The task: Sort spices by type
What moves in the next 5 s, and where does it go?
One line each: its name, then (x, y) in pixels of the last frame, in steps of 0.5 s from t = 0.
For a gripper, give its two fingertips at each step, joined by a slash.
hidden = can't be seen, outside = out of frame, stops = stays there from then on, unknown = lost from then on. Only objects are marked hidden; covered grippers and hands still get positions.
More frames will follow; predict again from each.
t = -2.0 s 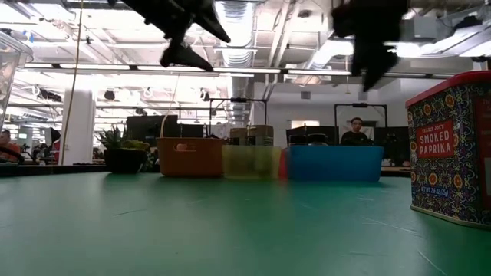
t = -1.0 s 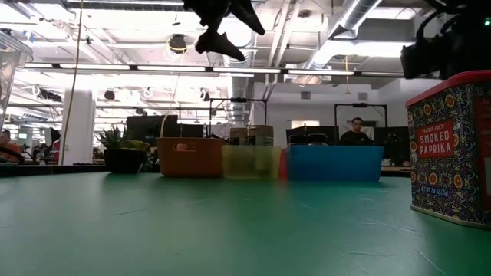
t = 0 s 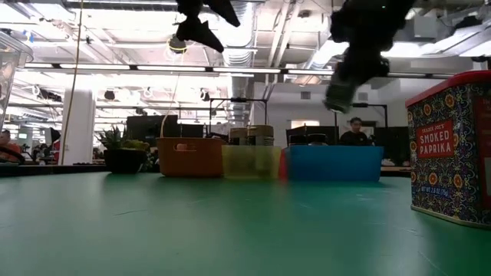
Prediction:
smoked paprika tin with red lid: (460, 150) (460, 150) (460, 150) (460, 150) (460, 150) (460, 150) (458, 150) (451, 149) stops
glass spice jar with black lid: (344, 85) (320, 140) (318, 145) (315, 150) stops
robot's left gripper: (224, 50)/(239, 28) (215, 74)/(227, 58) (210, 76)/(221, 61) (207, 78)/(220, 63) (205, 78)/(219, 67) (207, 77)/(217, 72) (205, 78)/(216, 70) (206, 79)/(217, 66) (208, 77)/(218, 60) (205, 79)/(214, 63) (205, 79)/(214, 63)
robot's right gripper: (342, 81)/(347, 94) (313, 128)/(325, 133) (309, 126)/(326, 131) outside/(376, 37) outside outside outside outside outside outside outside

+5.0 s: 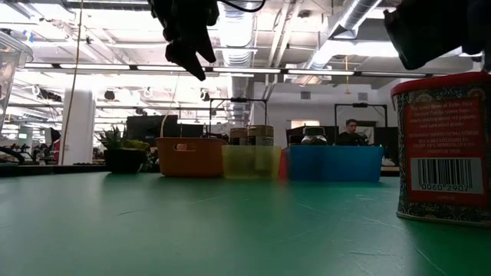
smoked paprika tin with red lid: (448, 149) (437, 149) (431, 150) stops
glass spice jar with black lid: hidden hidden (367, 95) (344, 138) (340, 153) stops
robot's left gripper: (205, 79)/(214, 63) (193, 85)/(200, 71) (215, 73)/(226, 54) (223, 64)/(236, 39) (206, 75)/(217, 56) (212, 75)/(221, 58) (234, 40)/outside (302, 27)/outside (347, 65)/(426, 7) (365, 101)/(465, 48) (355, 104)/(457, 54)
robot's right gripper: outside (484, 122)/(486, 132) (363, 104)/(378, 107) (338, 129)/(350, 132) (337, 131)/(351, 135) (351, 49)/(361, 69) (421, 46)/(432, 69) outside outside (465, 6)/(471, 31) (436, 11)/(446, 32)

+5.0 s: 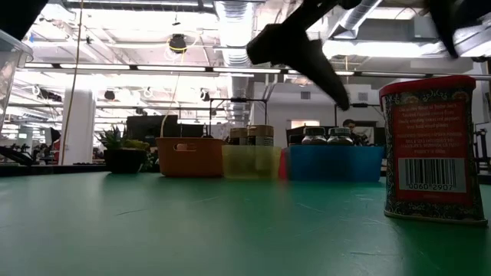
smoked paprika tin with red lid: (431, 150) (393, 152) (370, 153) (363, 154) (363, 154) (361, 153) (286, 105) (250, 71) (222, 92) (198, 130) (191, 151)
robot's left gripper: (355, 104)/(457, 54) (313, 121)/(379, 105) (292, 115)/(337, 110) (348, 101)/(424, 61) (334, 140)/(407, 130) (342, 163)/(391, 158) (280, 123)/(299, 125) (246, 74)/(257, 74) (218, 102)/(227, 105) (195, 135)/(203, 138) (188, 150)/(193, 153)
robot's right gripper: (436, 11)/(446, 32) (432, 24)/(444, 41) (435, 22)/(447, 40) (440, 19)/(450, 39) (440, 19)/(451, 39) (440, 18)/(451, 38) (444, 24)/(454, 42) (449, 44)/(464, 62) (432, 53)/(455, 69) (427, 55)/(453, 71) (420, 59)/(450, 75)

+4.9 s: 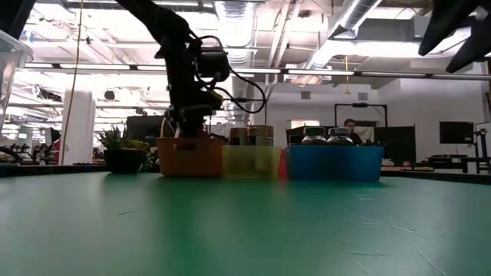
robot's left gripper: (188, 150)/(193, 152) (186, 148)/(192, 151) (198, 109)/(207, 108) (207, 68)/(213, 50) (210, 56)/(212, 34) (201, 64)/(203, 52) (170, 66)/(171, 59) (151, 80)/(152, 76) (141, 94)/(142, 90) (137, 85)/(137, 82) (136, 92)/(136, 89)
robot's right gripper: (419, 57)/(448, 73) (410, 62)/(442, 78) (384, 57)/(413, 74) (363, 66)/(378, 96) (361, 42)/(356, 73) (389, 17)/(378, 40) (401, 9)/(395, 22) outside (400, 14)/(396, 26) (391, 55)/(392, 65) (385, 71)/(386, 79)

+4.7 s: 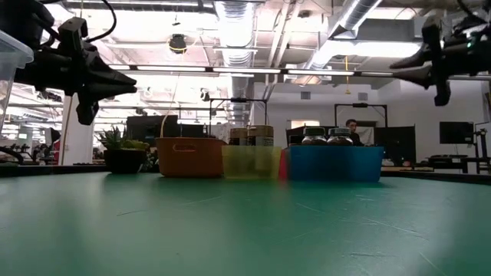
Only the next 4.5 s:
robot's right gripper: (390, 66)/(392, 75) (385, 74)/(386, 82) (384, 81)/(385, 90) (384, 84)/(385, 92) (384, 88)/(386, 96) (385, 102)/(388, 111) stops

